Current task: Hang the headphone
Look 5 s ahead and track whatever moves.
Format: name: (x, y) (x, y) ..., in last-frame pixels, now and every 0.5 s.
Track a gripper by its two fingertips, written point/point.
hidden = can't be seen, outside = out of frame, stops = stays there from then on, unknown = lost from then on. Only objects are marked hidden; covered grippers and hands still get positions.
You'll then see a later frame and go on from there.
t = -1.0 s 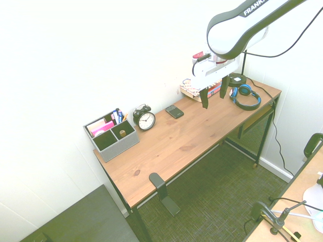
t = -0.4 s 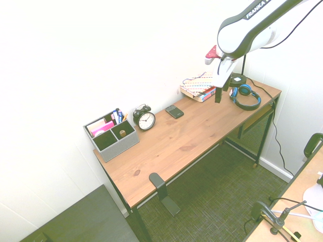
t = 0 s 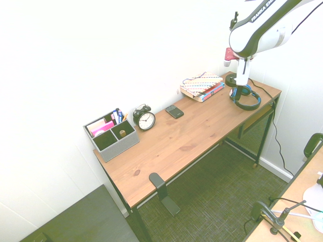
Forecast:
black and blue headphones: (245, 97) (245, 97) (245, 97) (245, 97) (246, 97) (240, 105) (232, 115) (224, 126) (195, 170) (191, 191) (182, 211)
robot gripper: (237, 100)/(239, 89) (248, 106)/(248, 96) (249, 111)/(250, 101) (249, 111)/(250, 106) (251, 110)/(251, 107) (238, 117)/(239, 115) (221, 127)/(223, 124) (203, 136)/(207, 134) (169, 174)/(173, 172) (164, 195)/(168, 193) (155, 213)/(160, 211)

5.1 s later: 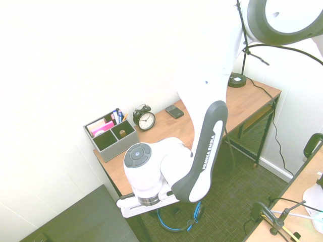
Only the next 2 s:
black and blue headphones: (180, 213) (183, 211) (178, 221) (177, 218) (176, 216)
robot gripper: (154, 216)/(158, 214) (158, 213)/(165, 210) (156, 214)/(178, 206) (157, 199)/(179, 187) (158, 191)/(179, 175)

